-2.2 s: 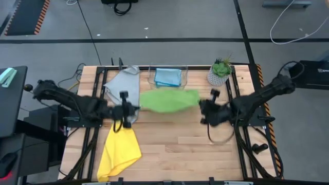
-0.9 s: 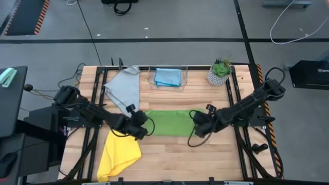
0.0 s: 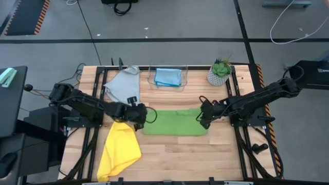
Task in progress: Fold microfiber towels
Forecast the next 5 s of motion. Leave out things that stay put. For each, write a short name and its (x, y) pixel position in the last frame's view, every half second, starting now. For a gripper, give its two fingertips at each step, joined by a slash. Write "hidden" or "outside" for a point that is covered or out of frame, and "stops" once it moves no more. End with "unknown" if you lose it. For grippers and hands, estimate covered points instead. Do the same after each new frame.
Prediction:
robot's left gripper: (143, 110)/(143, 111) (149, 114)/(149, 116) (145, 112)/(146, 118) (145, 113)/(145, 116) (146, 113)/(146, 118) (145, 115)/(145, 116) (146, 117)/(146, 117) (146, 117)/(146, 117) (146, 117)/(146, 117) (146, 116)/(146, 116) (142, 113)/(142, 114)

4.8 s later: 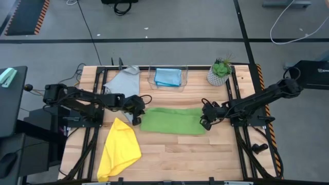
robot's left gripper: (144, 113)/(145, 114) (140, 114)/(140, 115) (140, 111)/(141, 118) (141, 112)/(141, 114) (141, 113)/(141, 113) (140, 109)/(140, 109) (139, 106)/(140, 109) (146, 118)/(146, 120) (146, 129)/(146, 129) (154, 136)/(154, 136) (145, 124)/(145, 125)
robot's right gripper: (201, 118)/(202, 117) (201, 116)/(201, 116) (201, 116)/(201, 116) (200, 116)/(200, 116) (200, 114)/(200, 114) (200, 111)/(200, 111) (199, 110)/(200, 108) (192, 119)/(192, 118) (194, 117)/(194, 116) (190, 111)/(190, 110) (183, 126)/(183, 126)

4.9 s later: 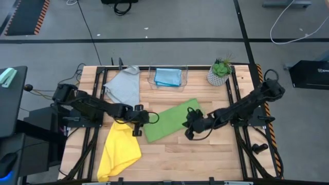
green microfiber towel: (173, 120) (176, 122) (179, 125) (180, 126) (179, 126) (178, 126) (178, 126) (178, 126) (178, 126) (178, 127) (180, 131)
robot's left gripper: (146, 123)/(146, 124) (150, 134)/(150, 134) (164, 146)/(164, 146) (154, 143)/(154, 143) (149, 141)/(149, 141) (149, 143)/(149, 143) (148, 143)/(148, 144) (148, 143)/(148, 144) (148, 143)/(148, 144) (150, 142)/(149, 146) (155, 144)/(153, 150)
robot's right gripper: (183, 124)/(183, 124) (188, 122)/(188, 122) (192, 110)/(192, 110) (191, 102)/(191, 102) (178, 105)/(179, 105) (177, 120)/(177, 119) (178, 155)/(177, 149) (178, 162)/(176, 154) (178, 159)/(176, 153) (177, 156)/(177, 156) (178, 161)/(178, 160)

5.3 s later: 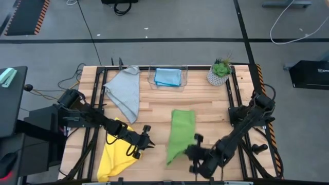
green microfiber towel: (181, 134) (182, 128) (183, 127) (183, 125) (183, 125) (183, 125) (184, 123) stops
robot's left gripper: (155, 145)/(154, 147) (155, 144)/(155, 145) (154, 144)/(154, 144) (154, 144)/(154, 144) (153, 143)/(153, 144) (154, 139)/(154, 139) (163, 124)/(163, 124) (163, 124)/(163, 125) (171, 132)/(170, 137) (176, 131)/(175, 138) (177, 133)/(177, 134)
robot's right gripper: (183, 152)/(183, 151) (187, 126)/(187, 126) (189, 119)/(190, 118) (189, 115)/(190, 114) (191, 110)/(196, 103) (190, 122)/(190, 121) (189, 112)/(189, 112) (188, 109)/(189, 108) (187, 121)/(188, 117) (186, 129)/(188, 121) (189, 139)/(189, 129)

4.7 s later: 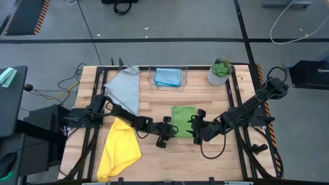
robot's left gripper: (175, 132)/(175, 136) (178, 132)/(178, 132) (179, 133)/(179, 133) (177, 131)/(176, 137) (164, 122)/(164, 127) (162, 123)/(162, 126) (165, 123)/(164, 126) (172, 122)/(172, 122) (179, 124)/(179, 124) stops
robot's right gripper: (187, 130)/(188, 122) (188, 142)/(188, 133) (187, 137)/(188, 131) (189, 131)/(189, 130) (188, 124)/(188, 123) (184, 121)/(184, 120) (183, 119)/(183, 116) (192, 119)/(193, 115) (189, 129)/(189, 128) (191, 116)/(191, 116) (189, 113)/(189, 112)

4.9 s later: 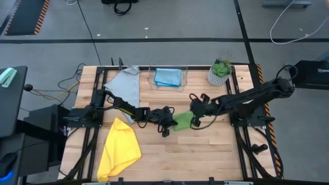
robot's left gripper: (177, 124)/(177, 124) (178, 123)/(178, 123) (177, 124)/(177, 124) (175, 121)/(175, 121) (177, 114)/(177, 114) (175, 112)/(175, 114) (174, 121)/(173, 130) (176, 119)/(175, 129) (178, 120)/(176, 127) (176, 122)/(176, 123) (179, 119)/(179, 120)
robot's right gripper: (191, 110)/(191, 110) (187, 115)/(187, 115) (188, 114)/(188, 113) (188, 111)/(188, 111) (188, 111)/(188, 111) (188, 111)/(188, 111) (188, 111)/(188, 111) (187, 111)/(188, 111) (187, 111)/(187, 111) (187, 116)/(188, 114) (186, 127)/(186, 118)

